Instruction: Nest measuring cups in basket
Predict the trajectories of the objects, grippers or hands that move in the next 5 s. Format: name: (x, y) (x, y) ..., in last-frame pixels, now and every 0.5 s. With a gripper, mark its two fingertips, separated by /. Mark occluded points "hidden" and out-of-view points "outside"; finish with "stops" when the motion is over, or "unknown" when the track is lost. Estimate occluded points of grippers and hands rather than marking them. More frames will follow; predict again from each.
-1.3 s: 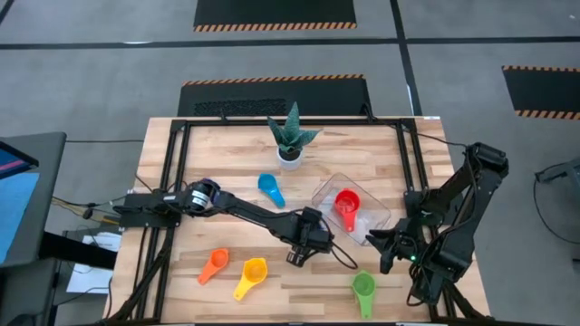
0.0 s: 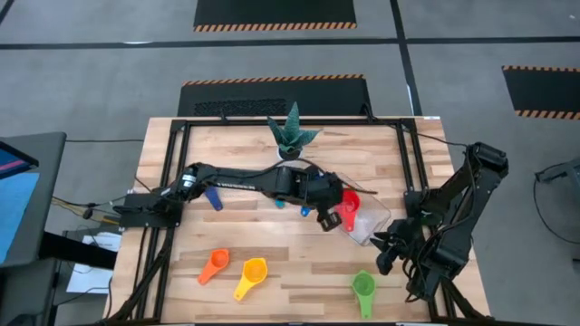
blue measuring cup: (312, 197) (324, 198) (337, 200) (349, 201) (347, 202) (346, 203) (349, 203) stops
robot's left gripper: (333, 201)/(333, 201) (356, 178)/(356, 178) (365, 191)/(365, 191) (365, 191)/(365, 191) (357, 193)/(357, 193) (356, 191)/(356, 191) (363, 195)/(363, 195) (363, 198)/(363, 198) stops
robot's right gripper: (368, 239)/(373, 233) (376, 236)/(380, 230) (386, 235)/(389, 227) (387, 240)/(389, 230) (390, 243)/(391, 233) (390, 244)/(391, 235) (389, 243)/(390, 233) (390, 244)/(390, 234) (390, 244)/(390, 234) (394, 249)/(394, 239) (398, 252)/(397, 242)

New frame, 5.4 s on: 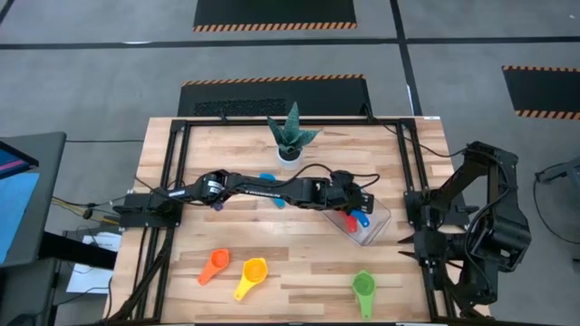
robot's left gripper: (360, 198)/(364, 199) (371, 210)/(374, 211) (373, 213)/(373, 213) (366, 215)/(366, 215) (296, 191)/(296, 191) (277, 192)/(277, 192) (272, 189)/(272, 189) stops
robot's right gripper: (398, 252)/(397, 242) (398, 252)/(397, 242) (399, 253)/(399, 243) (389, 252)/(391, 243) (356, 230)/(360, 222) (353, 212)/(357, 205) (364, 210)/(369, 204) (367, 213)/(372, 208) (365, 214)/(370, 209) (368, 215)/(373, 210) (362, 219)/(366, 214)

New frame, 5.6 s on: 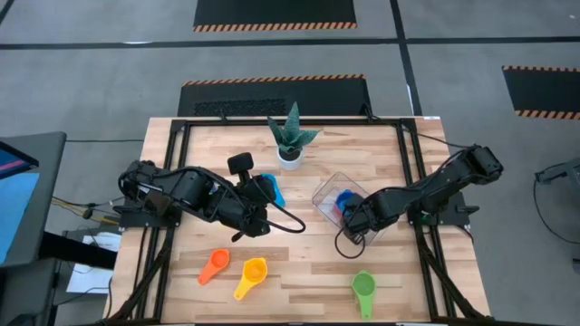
yellow measuring cup: (252, 276) (252, 276) (252, 276) (252, 276) (252, 276) (252, 276) (252, 276) (252, 277) (251, 277) (252, 277) (291, 265)
robot's left gripper: (272, 188)/(272, 188) (272, 192)/(272, 192) (260, 238)/(260, 238) (246, 258)/(246, 258) (254, 266)/(254, 269) (257, 253)/(257, 262) (249, 255)/(250, 263) (257, 254)/(258, 263) (255, 259)/(256, 267) (255, 263)/(255, 263) (291, 250)/(291, 250)
robot's right gripper: (359, 222)/(364, 216) (349, 241)/(351, 233) (351, 277)/(350, 267) (349, 274)/(349, 265) (349, 274)/(349, 265) (349, 273)/(349, 264) (349, 273)/(349, 264) (349, 273)/(349, 264) (350, 274)/(350, 264) (350, 274)/(350, 265) (361, 283)/(359, 273)

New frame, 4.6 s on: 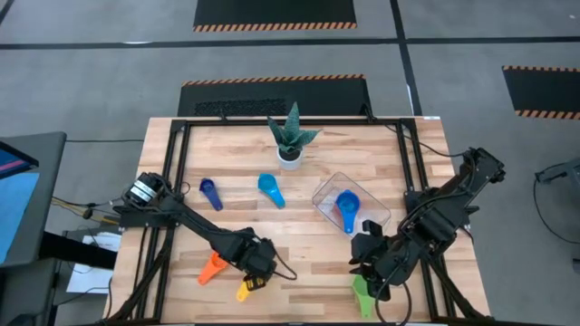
yellow measuring cup: (253, 277) (300, 262) (335, 220) (346, 207) (347, 206) (346, 205) (344, 203) (345, 204) (350, 205) (354, 204) (349, 205)
robot's left gripper: (258, 262)/(258, 262) (302, 242)/(302, 242) (333, 201)/(333, 201) (344, 196)/(344, 196) (341, 195)/(341, 195) (337, 191)/(337, 191) (337, 191)/(337, 191) (339, 189)/(339, 189) (342, 189)/(342, 189) (350, 189)/(350, 189) (344, 191)/(344, 191)
robot's right gripper: (350, 274)/(350, 265) (364, 287)/(362, 277) (377, 298)/(374, 288) stops

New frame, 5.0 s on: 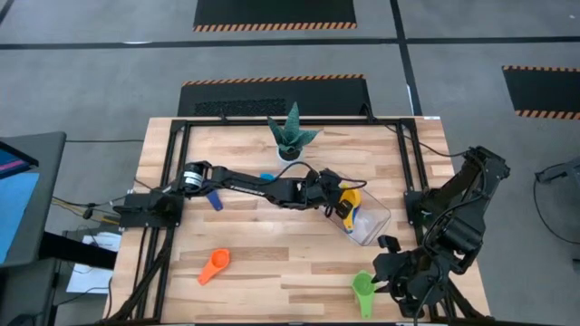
robot's left gripper: (344, 191)/(344, 191) (342, 194)/(343, 194) (345, 193)/(345, 194) (346, 196)/(346, 196) (345, 194)/(346, 195) (344, 194)/(345, 195) (341, 193)/(346, 197) (344, 204)/(348, 208) (330, 193)/(332, 197) (287, 210)/(289, 213) (282, 235)/(283, 238)
robot's right gripper: (376, 294)/(373, 284) (376, 294)/(373, 284) (376, 295)/(373, 284) (376, 294)/(373, 284) (377, 294)/(374, 284) (377, 294)/(374, 283) (377, 293)/(374, 283) (378, 294)/(375, 284) (379, 293)/(376, 283) (356, 269)/(354, 259) (368, 274)/(368, 265)

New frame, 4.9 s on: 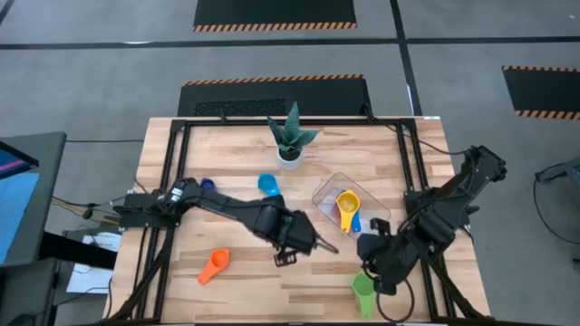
green measuring cup: (364, 291) (364, 291) (364, 291) (364, 291) (364, 291) (364, 291) (364, 291) (368, 295) (359, 294) (351, 240) (349, 215)
robot's right gripper: (362, 270)/(362, 261) (382, 280)/(386, 274) (374, 276)/(378, 271) (371, 280)/(374, 274) (370, 281)/(373, 275) (370, 280)/(373, 274) (369, 283)/(371, 277) (361, 282)/(363, 278) (350, 283)/(350, 283) (340, 222)/(340, 222) (353, 193)/(353, 193)

